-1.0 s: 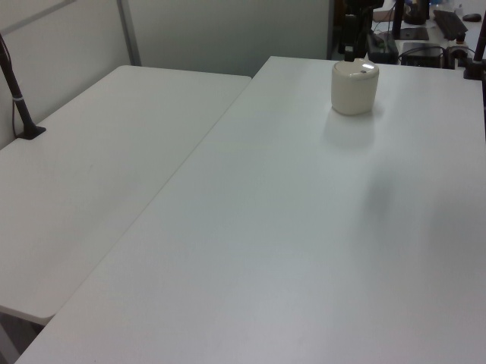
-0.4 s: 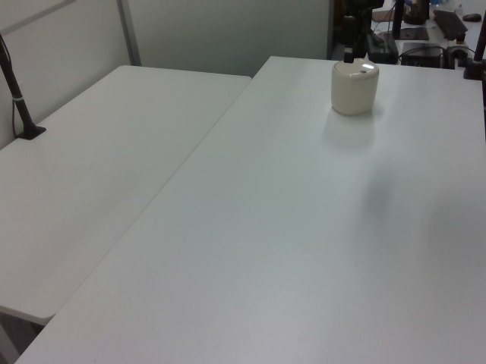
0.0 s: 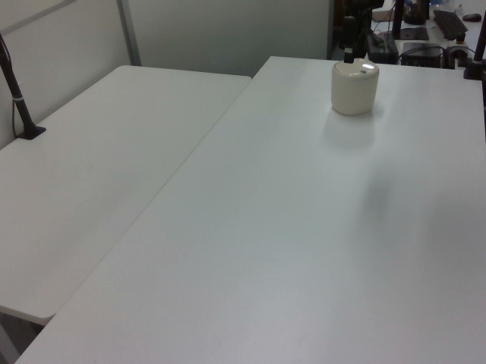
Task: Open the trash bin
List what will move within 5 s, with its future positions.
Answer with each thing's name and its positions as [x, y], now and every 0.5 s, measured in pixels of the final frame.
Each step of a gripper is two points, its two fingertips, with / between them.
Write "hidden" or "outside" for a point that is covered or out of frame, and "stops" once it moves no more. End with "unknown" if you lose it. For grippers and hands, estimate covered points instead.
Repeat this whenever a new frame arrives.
small cream trash bin: [355, 86] [355, 86] [355, 86] [355, 86] [355, 86] [355, 86] [355, 86] [354, 86] [353, 84] [352, 77] [352, 77]
gripper: [359, 53]/[349, 63] [358, 55]/[350, 64] [357, 60]/[355, 62] [364, 52]/[363, 53] [359, 46]/[357, 47] [360, 51]/[357, 53] [360, 64]/[358, 65] [359, 70]/[357, 71] [362, 58]/[359, 60] [378, 33]/[370, 38] [368, 47]/[359, 60]

